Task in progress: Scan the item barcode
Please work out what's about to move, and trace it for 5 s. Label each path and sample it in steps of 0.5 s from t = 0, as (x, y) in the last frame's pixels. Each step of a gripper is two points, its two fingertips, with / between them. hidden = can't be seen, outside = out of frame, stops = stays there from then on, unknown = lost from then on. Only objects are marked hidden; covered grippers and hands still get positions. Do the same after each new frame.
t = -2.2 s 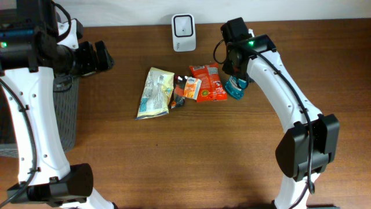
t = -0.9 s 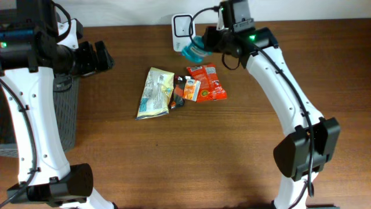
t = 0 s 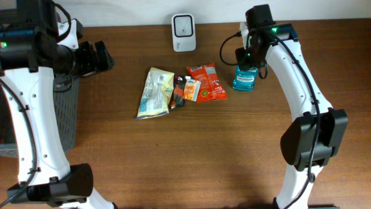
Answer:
robot's right gripper: (243, 64)/(251, 62) (241, 60)/(272, 61) (245, 91)/(278, 93) (238, 98)/(266, 101) (238, 84)/(265, 87) (230, 76)/(256, 77) (228, 69)/(254, 68) (235, 71)/(261, 64) (235, 69)/(258, 59) (236, 66)/(256, 60) (242, 67)/(259, 68)

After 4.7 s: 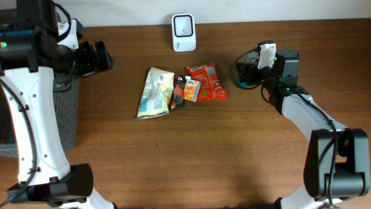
blue mouthwash bottle: (247, 73) (245, 70) (233, 53) (214, 22) (205, 13) (188, 23) (193, 13) (230, 6) hidden hidden hidden
robot's right gripper: (238, 64)/(255, 62) (243, 63)/(252, 64) (234, 44)/(241, 43) (206, 27)/(212, 24) (193, 11)/(198, 7) (178, 28)/(181, 24) (180, 26)/(183, 23) outside (306, 35)/(309, 34) (341, 72)/(368, 78) (321, 64)/(338, 71)

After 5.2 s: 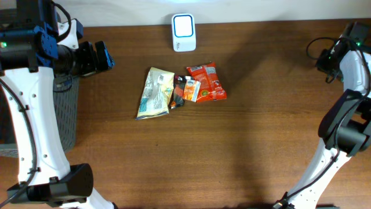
small orange and white pack: (192, 88) (192, 88) (192, 88) (192, 89) (191, 89) (193, 81) (215, 68) (245, 85) (256, 92) (255, 92) (252, 92)
robot's right gripper: (323, 66)/(327, 68) (343, 82)/(343, 82) (283, 44)/(300, 49) (182, 84)/(206, 83) (186, 92)/(197, 94) (192, 86)/(192, 86) (224, 57)/(225, 58) (243, 89)/(244, 89) (250, 89)/(272, 93) (256, 93)/(266, 97) (253, 87)/(264, 91)

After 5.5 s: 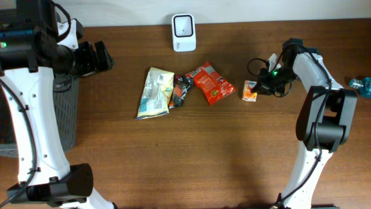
small orange and white pack: (250, 91) (225, 66) (213, 63) (204, 61) (203, 35) hidden hidden hidden (362, 98) (370, 110) hidden
robot's right gripper: (253, 91)/(253, 91) (230, 67)/(230, 67) (210, 63)/(210, 63) (210, 63)/(210, 63) (211, 33)/(211, 33) (196, 16)/(196, 16) (190, 17)/(190, 17) (321, 49)/(321, 49) outside outside outside

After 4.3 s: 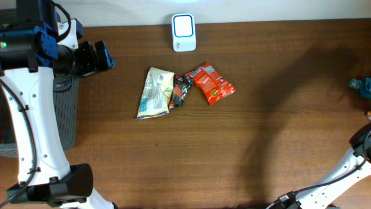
small orange and white pack: (370, 116) (369, 104) hidden (369, 104) stops
red snack bag: (211, 83) (211, 83) (211, 83) (211, 83) (210, 83) (204, 84) (203, 87) (207, 90) (211, 93) (212, 93) (221, 97)
robot's right gripper: outside outside (262, 40)/(282, 44) (194, 85)/(209, 71) (202, 86)/(207, 82) (200, 73)/(200, 73) (185, 84)/(202, 79) (207, 77)/(207, 77) (207, 91)/(211, 93) (234, 81)/(238, 83) (215, 91)/(215, 91)

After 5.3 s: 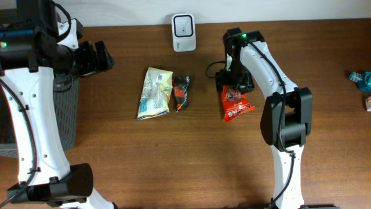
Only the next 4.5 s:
red snack bag: (235, 102) (237, 99) (223, 70) (203, 32) (203, 26) (319, 56) (343, 109) (356, 115) stops
robot's right gripper: (220, 94)/(241, 93) (230, 102)/(245, 100) (230, 91)/(230, 91) (195, 19)/(195, 19) (186, 33)/(187, 33) (323, 53)/(324, 53) (346, 105)/(349, 108) outside (229, 47)/(257, 50) (169, 96)/(187, 91)

